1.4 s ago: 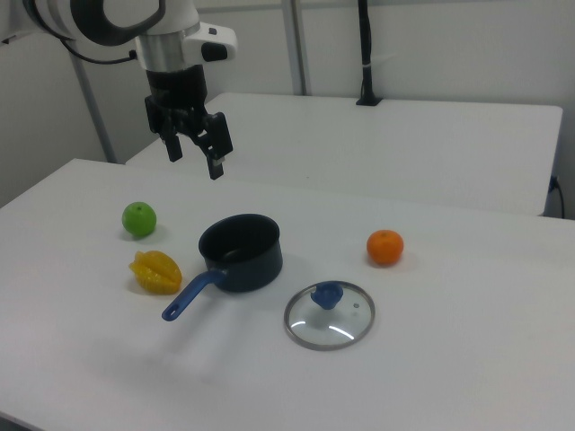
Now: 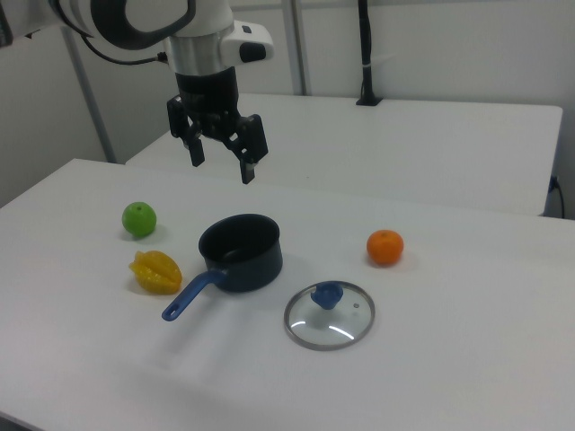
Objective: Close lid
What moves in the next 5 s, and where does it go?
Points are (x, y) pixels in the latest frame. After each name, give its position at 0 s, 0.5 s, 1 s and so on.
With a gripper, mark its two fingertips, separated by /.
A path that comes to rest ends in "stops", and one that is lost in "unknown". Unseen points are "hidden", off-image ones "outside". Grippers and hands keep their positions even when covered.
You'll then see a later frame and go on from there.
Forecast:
glass lid with blue knob: (329, 314) (329, 314) (329, 314) (329, 314) (329, 314) (329, 314) (328, 310) (326, 296) (324, 282) (302, 260) (255, 229)
gripper: (248, 180)/(203, 165) (325, 216)/(277, 200) (362, 259)/(314, 243) (357, 282)/(314, 272) (346, 290)/(305, 283) (347, 293)/(309, 287) (345, 300)/(312, 295) (342, 300)/(315, 296) (346, 288)/(318, 283) (321, 239)/(294, 233) (268, 212)/(244, 208)

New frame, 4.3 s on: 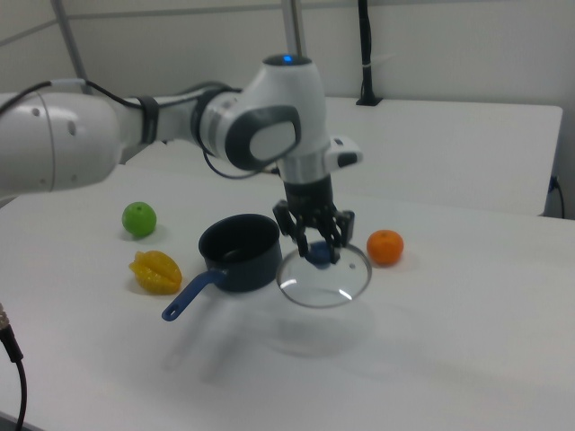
glass lid with blue knob: (323, 274) (276, 243) (242, 224) (237, 231) (234, 234) stops
gripper: (336, 262)/(308, 256) (295, 224)/(269, 219) (241, 205)/(217, 202) (239, 219)/(216, 216) (242, 222)/(220, 218) (243, 222)/(221, 218) (244, 222)/(223, 218) (240, 223)/(218, 219) (248, 219)/(216, 213) (250, 200)/(215, 188) (244, 193)/(207, 178)

